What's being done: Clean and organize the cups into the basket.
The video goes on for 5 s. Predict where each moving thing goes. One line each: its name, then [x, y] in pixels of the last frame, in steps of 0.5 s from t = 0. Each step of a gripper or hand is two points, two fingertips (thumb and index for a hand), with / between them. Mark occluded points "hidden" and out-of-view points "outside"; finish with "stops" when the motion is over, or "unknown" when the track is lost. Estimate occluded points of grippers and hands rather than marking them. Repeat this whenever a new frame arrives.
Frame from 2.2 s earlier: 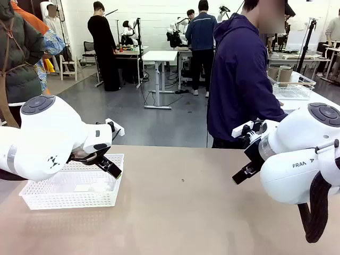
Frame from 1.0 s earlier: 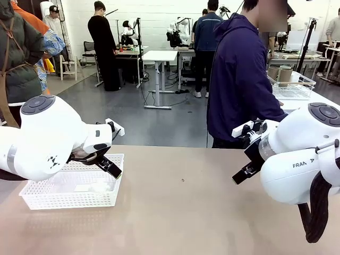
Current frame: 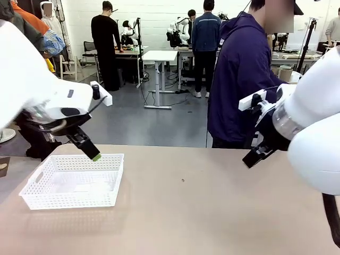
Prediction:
blue cloth: hidden hidden [295, 67] [299, 66] [302, 61] [298, 63] [288, 80] [283, 88] [282, 92] [290, 88] [297, 85]
hand on the left: outside outside [296, 57]/[304, 56] outside outside outside outside outside outside outside [290, 69]/[290, 65]
hand on the right: outside outside outside outside outside [298, 58]/[304, 57] outside outside outside outside [295, 80]/[301, 80]
robot's left gripper: [95, 157]/[79, 139] [91, 158]/[75, 138] [88, 140]/[74, 135] [52, 102]/[51, 124] [6, 110]/[3, 135] outside stops
robot's right gripper: [273, 150]/[250, 165] [280, 150]/[255, 166] [285, 139]/[269, 138] [320, 133]/[332, 107] outside outside stops

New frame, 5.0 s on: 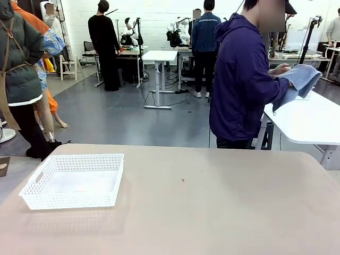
beige cup: [295, 75] [295, 75] [296, 75] [296, 75] [294, 80] [296, 96] [284, 135] [259, 180] [259, 193] stops
blue cloth: [297, 85] [291, 87] [287, 93] [283, 98] [295, 109] [304, 114] [304, 114] [304, 114] [304, 114] [303, 112] [302, 111]
hand on the left: [290, 69]/[290, 65] [289, 69]/[292, 67] [290, 70]/[294, 71] [291, 71]/[295, 75] [290, 75]/[293, 80] [291, 86]/[296, 87] [292, 97]/[302, 95] [285, 103]/[298, 100] [286, 103]/[301, 99] outside outside
hand on the right: [295, 80]/[301, 80] [293, 80]/[299, 81] [291, 84]/[297, 86] [289, 87]/[294, 90] [295, 95]/[300, 96] [297, 102]/[302, 105] [280, 136]/[283, 148] [249, 176]/[245, 198] [258, 179]/[256, 197] [284, 145]/[285, 156] [310, 111]/[314, 115]

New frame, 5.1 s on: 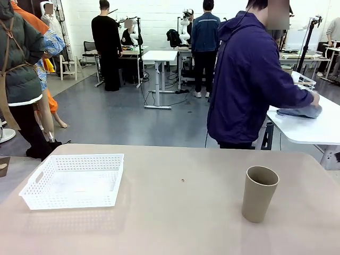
brown cup: [285, 77] [287, 72] [289, 67] [292, 75] [293, 83] hidden hidden hidden hidden hidden hidden
blue cloth: [302, 110] [302, 98] [301, 85] [300, 85] [300, 91] [288, 86] [291, 94] [295, 87] [290, 92] [289, 76] [292, 84]
hand on the left: outside outside [290, 63]/[290, 54] [295, 72]/[296, 69] [297, 78]/[296, 78] outside [291, 76]/[295, 75] outside outside outside [282, 69]/[284, 66]
hand on the right: [316, 104]/[320, 107] [308, 93]/[314, 96] [301, 83]/[308, 84] [298, 84]/[305, 85] [301, 89]/[307, 90] [296, 78]/[301, 79] [295, 83]/[300, 85] [290, 73]/[294, 75] [292, 76]/[297, 76] [287, 64]/[292, 64] [291, 70]/[297, 71]
robot's left gripper: outside outside [0, 164]/outside [1, 166]/outside [27, 168]/outside [40, 160]/[11, 156] [48, 154]/[20, 152] [48, 155]/[20, 153] [45, 160]/[18, 157] [44, 163]/[18, 160] [45, 166]/[19, 162]
robot's right gripper: [335, 160]/outside [324, 176]/[333, 182] [324, 176]/[333, 182] [318, 181]/[331, 193] [310, 196]/[327, 214] [308, 204]/[327, 222] [307, 206]/[325, 224] [307, 206]/[325, 224] [302, 201]/[316, 221] [285, 192]/[293, 213] [277, 190]/[285, 210]

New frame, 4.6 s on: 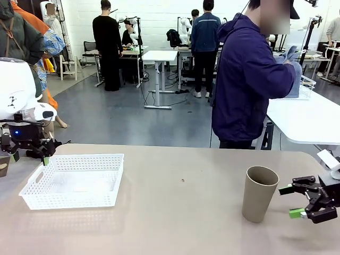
brown cup: hidden hidden [285, 67] [296, 67] [294, 70] [295, 67] [297, 64] [298, 69] [298, 74] stops
blue cloth: [288, 73] [293, 86] [302, 74] [301, 84] [284, 87] [284, 81] [285, 83] [288, 87] [292, 88] [298, 85] [306, 86]
hand on the left: outside [282, 69]/[284, 66] outside [288, 67]/[292, 64] [301, 68]/[305, 73] [303, 66]/[303, 74] [305, 67]/[303, 73] [294, 67]/[298, 66] outside [305, 68]/[312, 68] [290, 76]/[295, 69]
hand on the right: [286, 62]/[291, 62] [292, 72]/[298, 73] [299, 64]/[304, 64] [296, 77]/[303, 78] [289, 81]/[294, 82] [287, 78]/[292, 78] [288, 78]/[294, 77] [289, 82]/[294, 83] [293, 85]/[298, 86] [293, 81]/[300, 83] [302, 80]/[311, 82]
robot's left gripper: [44, 164]/[18, 161] [45, 166]/[19, 162] [45, 165]/[19, 162] [49, 165]/[24, 163] [54, 168]/[29, 166] [57, 170]/[33, 168] [58, 173]/[35, 172] [58, 176]/[35, 174] [51, 176]/[47, 176] [53, 176]/[45, 175] [50, 175]/[48, 175]
robot's right gripper: [282, 193]/[290, 214] [277, 190]/[286, 210] [276, 190]/[285, 210] [266, 189]/[273, 208] [258, 191]/[265, 210] [250, 193]/[258, 212] [248, 194]/[256, 214] [248, 194]/[256, 214] [247, 200]/[250, 208] [246, 203]/[247, 205] [247, 199]/[251, 210]

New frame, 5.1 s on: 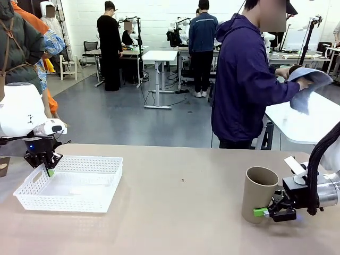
white perforated basket: [71, 184] [75, 184] [97, 181] [123, 181] [146, 183] [164, 185] [165, 185] stops
beige cup: [259, 194] [261, 186] [270, 152] [281, 126] [277, 134] [277, 134] [249, 129] [222, 123] [194, 117] [177, 158] [178, 168]
brown cup: [297, 75] [295, 81] [293, 84] [293, 86] [294, 86] hidden hidden hidden hidden hidden hidden
blue cloth: [307, 86] [295, 93] [295, 98] [299, 92] [301, 91] [299, 91] [292, 97] [285, 102] [278, 107] [274, 106] [274, 106]
hand on the left: [287, 78]/[292, 69] [286, 80]/[293, 77] [285, 84]/[293, 80] [286, 84]/[293, 81] [287, 84]/[295, 81] [287, 86]/[294, 83] outside outside outside outside outside
hand on the right: [304, 79]/[313, 82] [302, 82]/[309, 84] [302, 85]/[308, 87] [302, 87]/[307, 89] [303, 89]/[309, 91] [303, 92]/[309, 95] outside outside outside outside outside
robot's left gripper: [50, 175]/[48, 175] [50, 176]/[49, 176] [68, 177]/[66, 177] [91, 174]/[89, 174] [113, 174]/[111, 174] [129, 176]/[128, 176] stops
robot's right gripper: [247, 200]/[251, 209] [249, 191]/[255, 207] [258, 151]/[263, 167] [266, 133]/[269, 148] [263, 139]/[267, 154] [263, 139]/[267, 153] [263, 139]/[267, 153] [257, 135]/[261, 151] [197, 125]/[196, 140] [182, 161]/[182, 174] [184, 171]/[185, 183]

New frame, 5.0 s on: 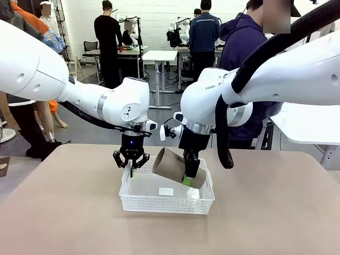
beige cup: [178, 168] [182, 177] [182, 184] [183, 191] stops
brown cup: hidden hidden hidden hidden hidden hidden hidden [293, 78] [296, 85] [293, 116] [290, 153]
blue cloth: [274, 106] hidden hidden hidden [286, 108] [295, 101] [302, 95] [309, 107] [310, 114] stops
hand on the left: outside outside outside outside outside outside outside [286, 77]/[292, 85] [289, 84]/[293, 88] [291, 91]/[296, 93] [292, 98]/[300, 98]
hand on the right: outside outside outside outside outside [299, 80]/[304, 81] [307, 78]/[313, 80] [311, 92]/[316, 93] [301, 93]/[303, 96] [292, 121]/[291, 130] [282, 155]/[279, 171]
robot's right gripper: [184, 171]/[185, 183] [187, 178]/[190, 192] [187, 181]/[190, 197] [186, 178]/[189, 196] [208, 120]/[210, 140] [305, 132]/[312, 154] outside outside stops

